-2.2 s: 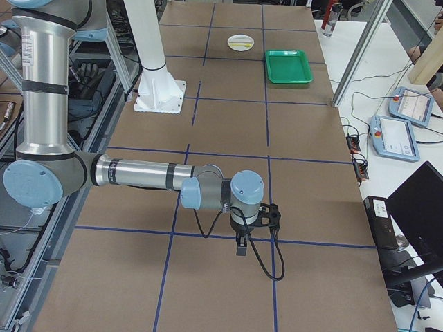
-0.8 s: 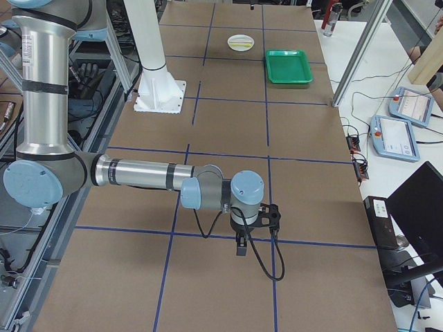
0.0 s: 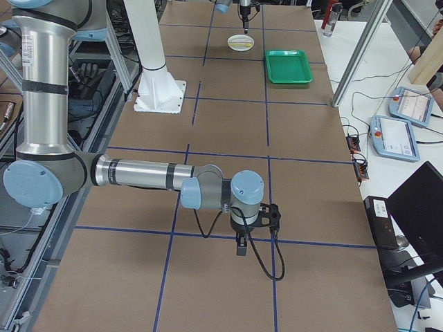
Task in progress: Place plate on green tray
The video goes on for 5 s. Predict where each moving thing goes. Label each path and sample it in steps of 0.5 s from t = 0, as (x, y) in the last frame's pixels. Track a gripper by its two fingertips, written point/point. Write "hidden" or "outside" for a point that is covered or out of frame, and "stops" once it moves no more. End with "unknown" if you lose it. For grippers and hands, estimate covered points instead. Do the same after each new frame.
white plate with yellow utensil: (241, 43) (241, 43) (241, 43) (241, 42) (240, 36) (238, 31) (246, 27) (258, 29) (268, 39) (278, 48) (286, 57)
right gripper: (246, 34)/(246, 31) (244, 36)/(244, 33) (243, 38)/(243, 36) (241, 38)/(241, 36) (240, 31)/(240, 30) (239, 25)/(239, 23) (246, 21)/(246, 20) (257, 23)/(256, 22) (265, 33)/(265, 32) (273, 42)/(273, 42) (280, 50)/(279, 50)

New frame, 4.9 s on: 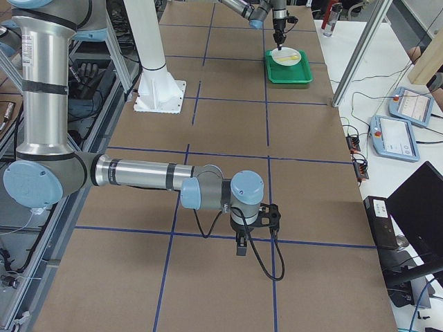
white plate with yellow utensil: (286, 56) (286, 61) (286, 66) stops

